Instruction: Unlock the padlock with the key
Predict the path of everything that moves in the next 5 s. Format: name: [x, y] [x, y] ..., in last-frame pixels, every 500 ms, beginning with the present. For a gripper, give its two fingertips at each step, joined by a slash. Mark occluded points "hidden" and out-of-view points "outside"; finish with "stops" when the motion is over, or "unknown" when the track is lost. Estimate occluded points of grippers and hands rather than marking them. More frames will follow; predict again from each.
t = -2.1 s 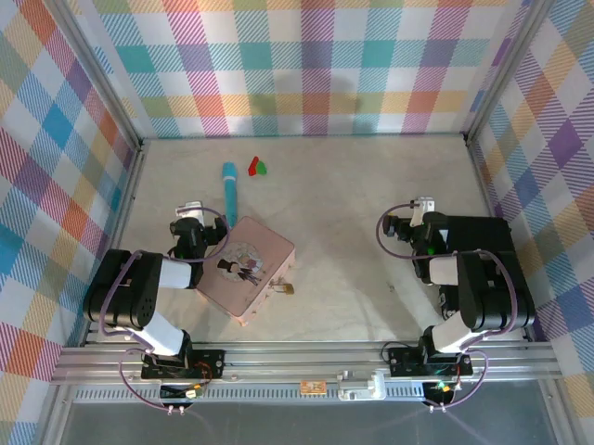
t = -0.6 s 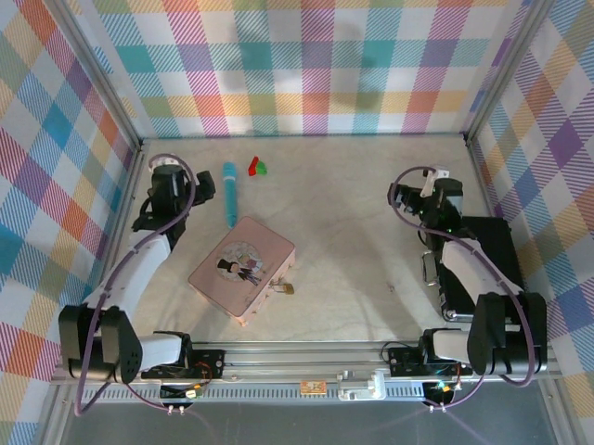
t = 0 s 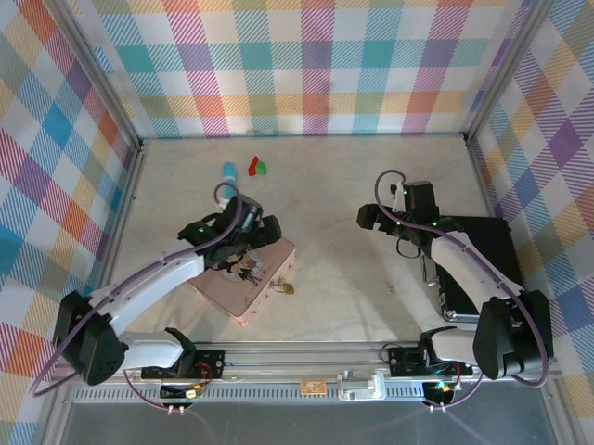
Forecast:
pink tin box: [243, 270] [260, 258] [306, 230] [307, 229] [308, 222] [313, 202] [317, 188] stops
brass padlock: [285, 288] [294, 282] [317, 266] [318, 265] [320, 260] [321, 243] [322, 229] stops
robot's left gripper: [239, 238]/[271, 228] [267, 236]/[299, 226] [317, 206]/[347, 197] [263, 200]/[294, 190] [252, 216]/[283, 208] [258, 219]/[289, 210] [271, 228]/[300, 220] [277, 230]/[305, 223] [273, 239]/[301, 232] stops
robot's right gripper: [362, 216]/[390, 222] [369, 219]/[399, 225] [362, 219]/[390, 224] [332, 210]/[355, 211] [327, 207]/[345, 208] [346, 192]/[360, 198] [342, 179]/[360, 185] [366, 222]/[386, 227] [389, 283]/[401, 287] [389, 290]/[396, 293] [387, 282]/[387, 282]

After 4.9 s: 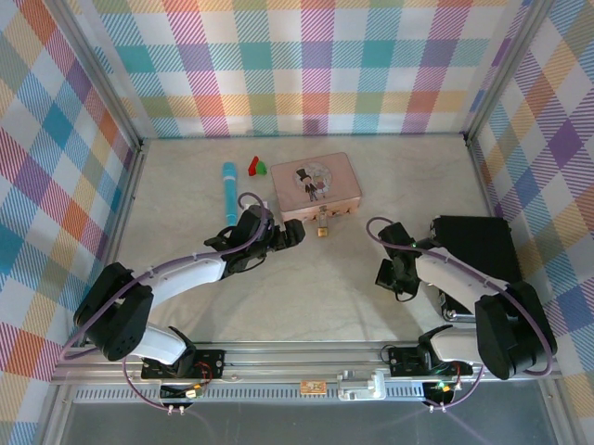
small silver key: hidden hidden [333, 233] [329, 229] [328, 223] [327, 205] [327, 202] [325, 203] [324, 204] [321, 203] [330, 211]
robot's left gripper: [272, 237]/[299, 229] [289, 231]/[308, 222] [316, 231]/[328, 223] [326, 224]/[329, 222] [327, 217]/[327, 216] [324, 193]/[324, 193] [326, 195]/[326, 195] [325, 195]/[325, 195] [325, 195]/[325, 195] [324, 194]/[324, 194] [297, 190]/[313, 188]
robot's right gripper: [390, 286]/[391, 286] [357, 248]/[358, 248] [338, 236]/[338, 236] [333, 233]/[333, 233] [335, 222]/[341, 223] [332, 202]/[337, 201] [330, 204]/[331, 203] [326, 205]/[326, 205] [325, 206]/[326, 206] [324, 206]/[324, 206] [329, 212]/[329, 212]

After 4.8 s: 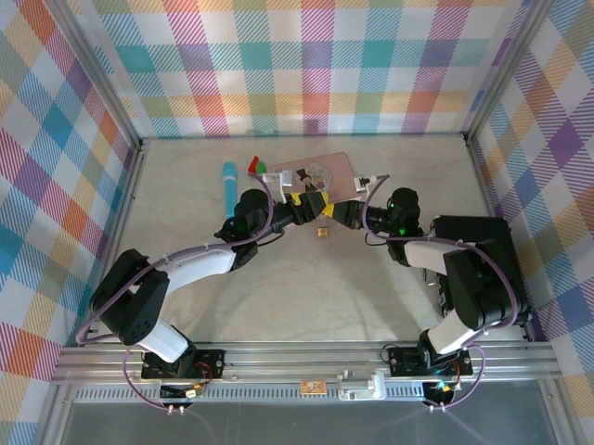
pink tin box: [316, 187] [316, 187] [316, 187] [316, 187] [315, 187] [315, 185] [315, 181] [315, 178] stops
brass padlock: [322, 228] [322, 228] hidden hidden hidden hidden hidden [334, 215] stops
small silver key: [322, 208] [343, 216] [358, 217] [365, 217] [363, 218] [358, 221] [352, 225] [346, 229] stops
robot's left gripper: [312, 194]/[325, 193] [297, 212]/[315, 210] [313, 223]/[330, 222] [315, 228]/[330, 227] [323, 228]/[328, 227] [331, 227]/[334, 226] [336, 218]/[338, 217] stops
robot's right gripper: [324, 209]/[324, 209] [347, 220]/[347, 220] [370, 222]/[370, 222] [370, 222]/[370, 222] [368, 221]/[368, 221] [365, 232]/[366, 232] [357, 239]/[358, 239] [349, 235]/[349, 235] [345, 232]/[345, 232] stops

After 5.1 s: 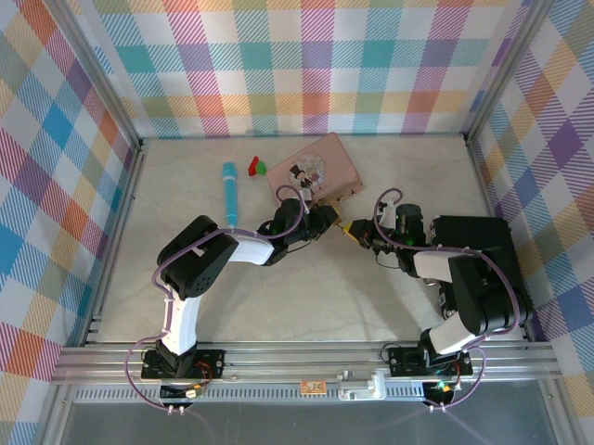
pink tin box: [315, 175] [313, 175] [312, 175] [308, 174] [301, 173] [301, 174] [308, 180] [314, 186] [317, 189] stops
brass padlock: [334, 215] [333, 215] [333, 215] [331, 214] [327, 211] [328, 212] [331, 217] hidden hidden [331, 229] [331, 229]
robot's left gripper: [337, 215]/[339, 213] [335, 213]/[336, 211] [334, 213]/[336, 211] [334, 212]/[335, 210] [328, 209]/[329, 208] [331, 211]/[332, 209] [334, 216]/[336, 214] [333, 227]/[336, 226] [327, 232]/[337, 228] [319, 201]/[327, 198] [337, 200]/[342, 198]
robot's right gripper: [345, 228]/[345, 228] [345, 231]/[345, 231] [346, 226]/[346, 226] [343, 224]/[343, 225] [337, 222]/[337, 222] [332, 224]/[333, 225] [346, 226]/[346, 226] [358, 223]/[358, 223] [354, 224]/[354, 224] [347, 216]/[347, 216] [344, 215]/[344, 215]

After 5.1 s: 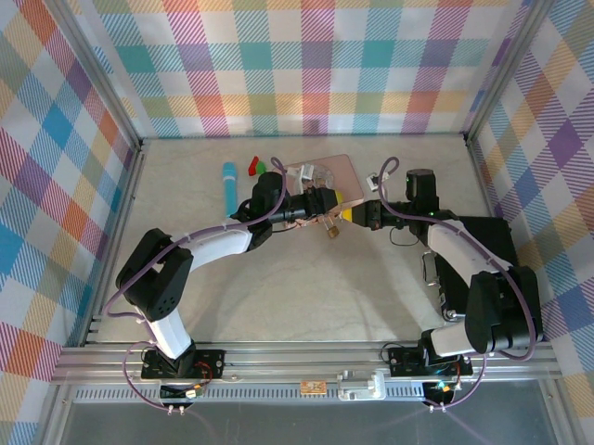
small silver key: [339, 216] [338, 216] [339, 214] [337, 210] [335, 209] [335, 210] [337, 206] [336, 203] [335, 203] stops
robot's right gripper: [343, 215]/[343, 215] [342, 214]/[342, 214] [342, 213]/[342, 213] [345, 208]/[350, 208] [338, 208]/[342, 209] [340, 212]/[342, 213] [341, 204]/[343, 205] [338, 204]/[340, 205] stops

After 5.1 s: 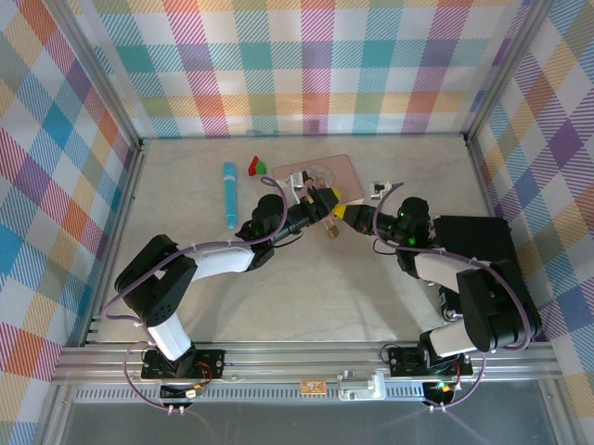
pink tin box: [317, 189] [317, 189] [317, 189] [317, 189] [317, 189] [317, 186] [317, 182] [322, 174] stops
brass padlock: [331, 229] [331, 229] hidden hidden hidden hidden [333, 222] [337, 216] stops
small silver key: [332, 208] [350, 213] [365, 221] [364, 221] [363, 222] [359, 228] [353, 237] [347, 231] stops
robot's left gripper: [331, 198]/[339, 192] [311, 219]/[328, 213] [317, 233]/[336, 230] [324, 229]/[340, 226] [330, 226]/[339, 224] [335, 227]/[337, 227] [333, 222]/[335, 221] [339, 211]/[340, 209] stops
robot's right gripper: [337, 210]/[337, 210] [353, 219]/[354, 219] [368, 227]/[368, 227] [368, 226]/[368, 226] [367, 228]/[368, 228] [366, 228]/[367, 229] [357, 241]/[357, 241] [349, 233]/[349, 233] stops

